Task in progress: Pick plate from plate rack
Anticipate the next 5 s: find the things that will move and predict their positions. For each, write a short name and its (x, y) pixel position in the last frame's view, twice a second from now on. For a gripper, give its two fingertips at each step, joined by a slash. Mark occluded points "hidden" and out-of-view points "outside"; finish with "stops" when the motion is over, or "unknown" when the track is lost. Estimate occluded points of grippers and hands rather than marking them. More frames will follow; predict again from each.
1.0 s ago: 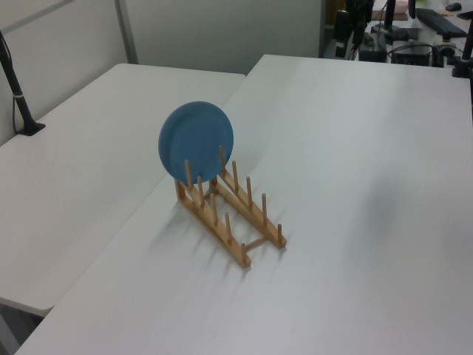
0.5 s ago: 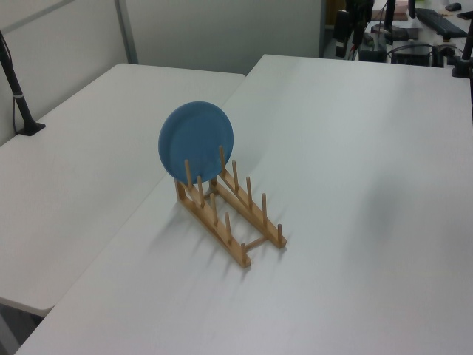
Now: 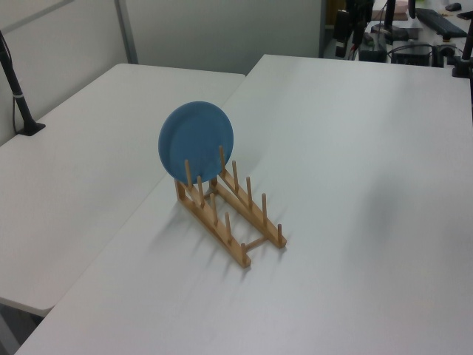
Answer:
blue plate: (196, 143) (196, 143) (196, 143) (196, 143) (196, 143) (196, 143) (196, 143) (190, 137) (179, 111) (218, 87) (302, 103)
wooden plate rack: (225, 207) (225, 207) (225, 207) (225, 207) (225, 207) (225, 207) (225, 207) (221, 209) (206, 209) stops
gripper: (356, 44)/(340, 57) (355, 47)/(339, 59) (351, 50)/(341, 64) (334, 57)/(327, 72) (281, 60)/(268, 73) (239, 89)/(225, 101) (224, 104)/(210, 116) (210, 110)/(207, 113) (206, 96)/(205, 97) (244, 67)/(242, 68) (331, 72)/(330, 73)

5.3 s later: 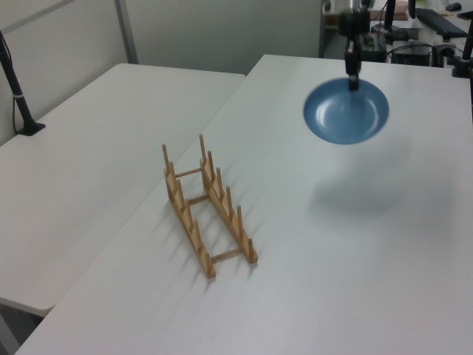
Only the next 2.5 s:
blue plate: (346, 111) (352, 151) (352, 167) stops
gripper: (353, 89)/(352, 89) (358, 134)/(358, 135) (359, 152)/(358, 153) (351, 120)/(346, 124) (355, 61)/(340, 68) (369, 39)/(351, 49)

